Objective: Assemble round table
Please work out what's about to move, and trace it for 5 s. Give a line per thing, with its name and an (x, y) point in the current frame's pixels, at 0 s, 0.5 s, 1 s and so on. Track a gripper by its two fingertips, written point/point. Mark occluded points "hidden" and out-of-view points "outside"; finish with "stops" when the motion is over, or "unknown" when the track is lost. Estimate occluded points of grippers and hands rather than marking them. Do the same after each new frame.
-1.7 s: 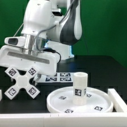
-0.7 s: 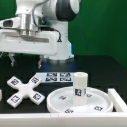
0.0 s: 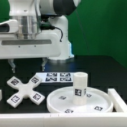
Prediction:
gripper: (17, 72)/(38, 71) (10, 70)/(32, 70) outside/(21, 72) (7, 72)/(30, 74) (20, 75)/(42, 75) (23, 76)/(45, 74) (13, 80)/(35, 78) (12, 83)/(34, 81) (13, 88)/(34, 85) (14, 91)/(35, 89) (14, 92)/(35, 90)

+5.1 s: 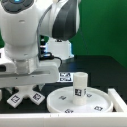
white cross-shaped table base: (26, 91) (26, 91) (26, 91) (35, 63) (53, 59) (64, 56) (70, 59) (79, 63) (81, 67) (81, 69) (81, 69)
gripper: (14, 93)/(35, 91) (17, 94)/(34, 92) (18, 93)/(33, 92) (26, 66)/(42, 64) (28, 64)/(44, 63) (55, 58)/(70, 57) (63, 59)/(79, 58) (71, 66)/(87, 65) (73, 72)/(88, 71) (73, 73)/(88, 72) (73, 73)/(88, 72)

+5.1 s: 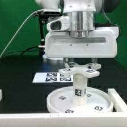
gripper: (73, 73)/(88, 73) (75, 72)/(87, 73) (72, 71)/(89, 74) (74, 62)/(96, 61) (76, 64)/(98, 61) (71, 63)/(89, 60) (77, 69)/(93, 65) (77, 70)/(94, 67) (73, 64)/(91, 62) (70, 64)/(88, 62) (69, 70)/(85, 67)

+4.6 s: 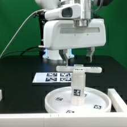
gripper: (69, 64)/(86, 62) (69, 71)/(85, 68) (70, 72)/(84, 69) (72, 72)/(85, 71) (73, 72)/(88, 71) (75, 71)/(87, 72) (73, 66)/(93, 66) (73, 65)/(96, 63) (72, 66)/(90, 63) (69, 65)/(83, 62) (73, 67)/(87, 63)

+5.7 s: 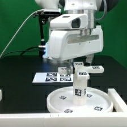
gripper: (72, 73)/(86, 69) (74, 72)/(84, 70) (73, 72)/(88, 71) (73, 71)/(87, 73) (74, 71)/(86, 73) (70, 65)/(92, 64) (75, 65)/(95, 63) (75, 67)/(86, 63) (76, 68)/(84, 64) (74, 72)/(83, 67) (74, 76)/(83, 71)

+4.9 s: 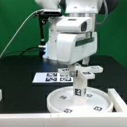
gripper: (75, 76)/(83, 71) (75, 76)/(82, 72) (72, 75)/(84, 73) (72, 74)/(87, 74) (71, 74)/(89, 75) (71, 68)/(93, 66) (75, 63)/(91, 61) (78, 64)/(87, 61) (79, 67)/(77, 63) (83, 68)/(82, 64) (81, 71)/(81, 66)

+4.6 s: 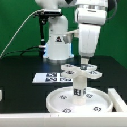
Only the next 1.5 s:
gripper: (84, 69)/(83, 65) (81, 71)/(81, 66) (77, 72)/(78, 67) (79, 75)/(80, 70)

